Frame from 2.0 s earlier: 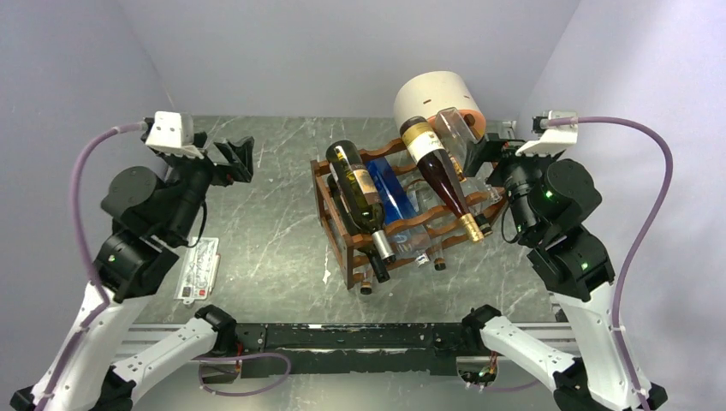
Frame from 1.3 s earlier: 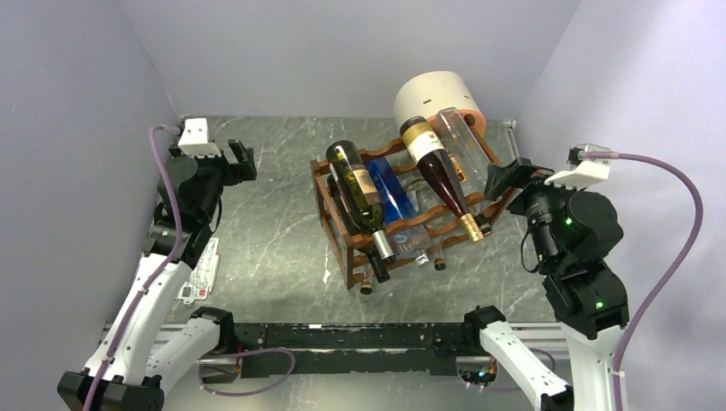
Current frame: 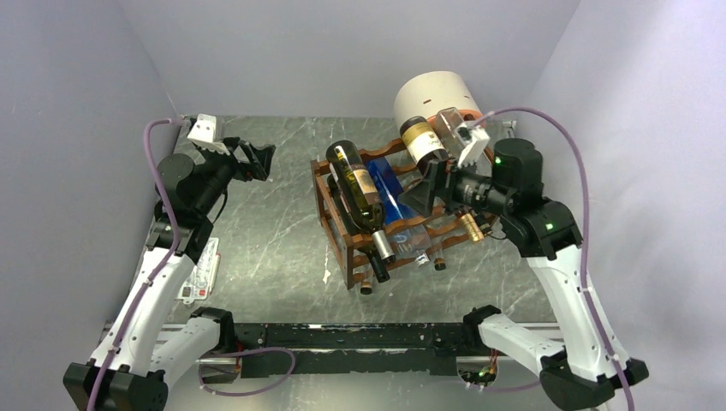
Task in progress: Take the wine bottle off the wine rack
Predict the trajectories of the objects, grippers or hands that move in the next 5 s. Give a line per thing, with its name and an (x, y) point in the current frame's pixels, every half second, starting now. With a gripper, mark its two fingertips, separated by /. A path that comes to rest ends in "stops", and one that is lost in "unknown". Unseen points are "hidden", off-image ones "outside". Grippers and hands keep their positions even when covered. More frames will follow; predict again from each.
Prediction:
dark green wine bottle: (358, 193) (358, 193) (358, 193) (359, 193) (362, 190) (379, 170) (382, 162) (381, 169) (380, 175) stops
robot's left gripper: (241, 139)/(273, 146) (242, 139)/(275, 146) (245, 140)/(277, 148) (247, 141)/(279, 149) (253, 143)/(283, 152) (259, 145)/(288, 155) (292, 140)/(317, 162) (359, 170)/(368, 218) (373, 164)/(378, 205) (375, 153)/(380, 193) (377, 160)/(381, 193)
robot's right gripper: (400, 197)/(426, 189) (351, 218)/(384, 205) (346, 216)/(383, 202) (350, 211)/(384, 199) (352, 204)/(383, 194) (371, 183)/(400, 180) (374, 174)/(398, 172) (369, 180)/(390, 178) (374, 191)/(395, 189) stops

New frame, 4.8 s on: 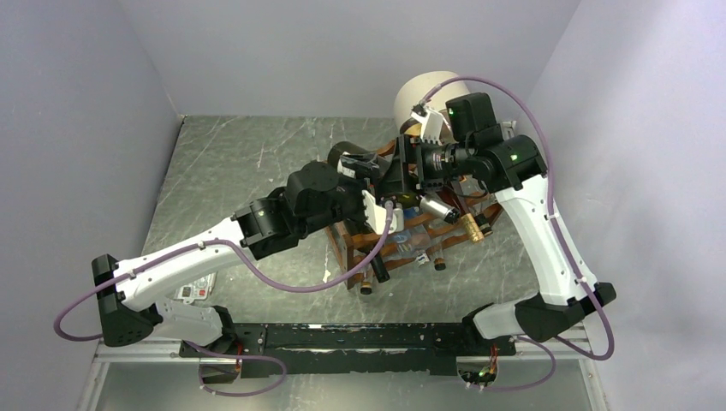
dark green wine bottle: (383, 176) (379, 182) (369, 185) (360, 184) (354, 180) (353, 171) (337, 130) (291, 93) (252, 90) (232, 95) (251, 114)
robot's left gripper: (378, 158)/(381, 192) (371, 162)/(377, 194) (364, 166)/(371, 197) (352, 166)/(366, 197) (340, 163)/(360, 191) (342, 165)/(365, 190) (325, 132)/(354, 154) (278, 96)/(311, 110) (223, 97)/(253, 100) (222, 102)/(248, 103) (245, 119)/(268, 123)
robot's right gripper: (376, 193)/(397, 191) (372, 195)/(395, 193) (371, 197)/(393, 195) (378, 164)/(402, 162) (413, 172)/(439, 146) (383, 173)/(400, 133) (392, 163)/(414, 127) (398, 172)/(423, 140) (401, 183)/(426, 154) (406, 198)/(431, 174) (425, 193)/(455, 171)

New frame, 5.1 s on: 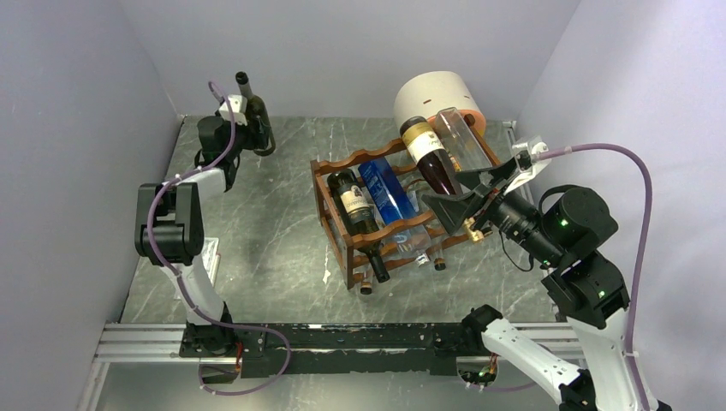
red wine bottle with gold foil: (438, 169) (438, 169) (438, 169) (438, 169) (438, 169) (438, 169) (438, 169) (437, 169) (435, 169) (428, 167) (403, 171)
robot's left gripper: (250, 125)/(272, 129) (258, 136)/(279, 140) (255, 133)/(282, 138) (232, 131)/(262, 130) (205, 126)/(242, 127) (253, 131)/(285, 149) (261, 133)/(290, 153) (267, 135)/(295, 155) (270, 136)/(298, 158) stops
robot's right gripper: (424, 193)/(455, 172) (426, 196)/(457, 176) (428, 197)/(459, 177) (427, 201)/(458, 183) (430, 194)/(468, 188) (427, 193)/(463, 184) (425, 191)/(456, 179) (427, 185)/(454, 176) (424, 185)/(451, 176) (420, 184)/(447, 177) (389, 187)/(412, 183)

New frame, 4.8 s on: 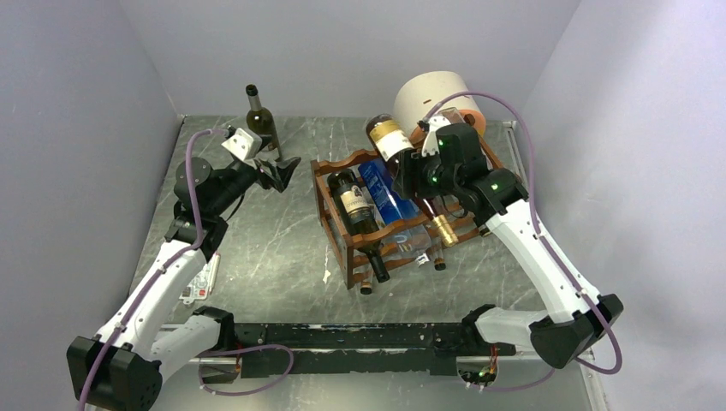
red wine bottle with gold foil: (406, 169) (397, 176) (390, 173) (385, 161) (383, 156) (383, 153) (379, 146) (371, 139) (340, 137) (300, 143) (263, 145)
robot's left gripper: (274, 138)/(300, 159) (282, 140)/(307, 161) (321, 169)/(340, 207) (384, 191)/(393, 231) (406, 183)/(412, 207) (408, 170)/(412, 180) (401, 159)/(407, 170) (386, 129)/(395, 139) (361, 91)/(372, 99) (317, 91)/(328, 96) (212, 115)/(224, 115)
robot's right gripper: (395, 184)/(420, 179) (384, 187)/(407, 187) (375, 179)/(397, 188) (366, 162)/(383, 178) (367, 158)/(382, 175) (368, 155)/(382, 173) (374, 139)/(394, 161) (474, 92)/(494, 113) (464, 113)/(491, 133) (451, 126)/(480, 143) (440, 147)/(472, 156)

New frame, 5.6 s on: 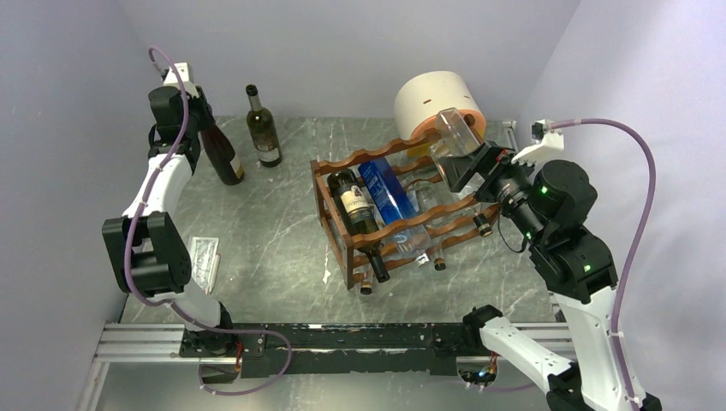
red wine bottle with gold foil: (218, 145) (227, 136) (232, 135) stops
clear glass bottle: (467, 152) (467, 152) (467, 152) (467, 152) (467, 152) (467, 152) (467, 152) (467, 152) (467, 152) (465, 149) (452, 145)
robot's left gripper: (201, 108)/(212, 107) (214, 95)/(224, 95) (210, 81)/(232, 83) (178, 88)/(215, 85) (247, 136)/(279, 148) (242, 137)/(279, 156) (242, 139)/(278, 158) stops
robot's right gripper: (444, 157)/(478, 163) (438, 158)/(472, 163) (434, 160)/(468, 165) (436, 166)/(469, 171) (447, 180)/(482, 187) (450, 159)/(492, 159) (451, 141)/(489, 138) (447, 145)/(483, 142) (445, 148)/(471, 144) (450, 140)/(473, 137) (432, 132)/(453, 135)

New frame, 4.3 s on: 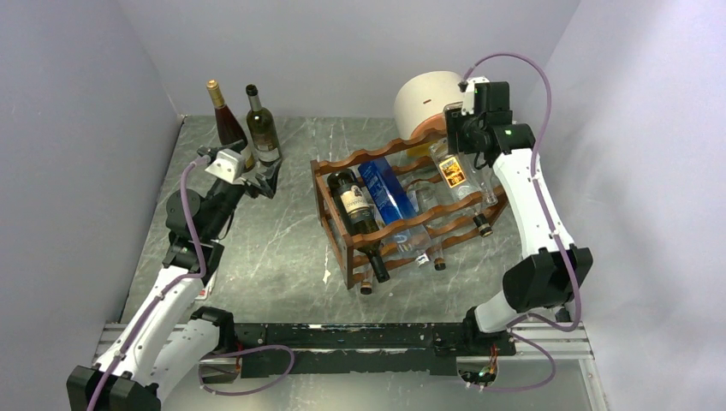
clear glass bottle: (470, 150) (456, 146) (429, 154) (418, 157) (408, 163) (404, 167) (404, 167) (404, 167) (396, 164) (369, 157) (295, 114)
robot's left gripper: (245, 141)/(281, 159) (242, 142)/(279, 157) (233, 143)/(271, 154) (263, 139)/(293, 157) (339, 159)/(357, 199) (394, 186)/(403, 226) (413, 164)/(420, 198) (426, 169)/(425, 190) (418, 163)/(418, 183) (386, 143)/(396, 167) (282, 82)/(310, 97)
robot's right gripper: (451, 144)/(474, 141) (438, 134)/(460, 135) (405, 137)/(416, 147) (406, 132)/(406, 149) (387, 143)/(388, 165) (383, 145)/(385, 167) (386, 146)/(387, 167) (385, 147)/(387, 168) (384, 144)/(386, 176) (396, 134)/(400, 166) (422, 128)/(435, 152)

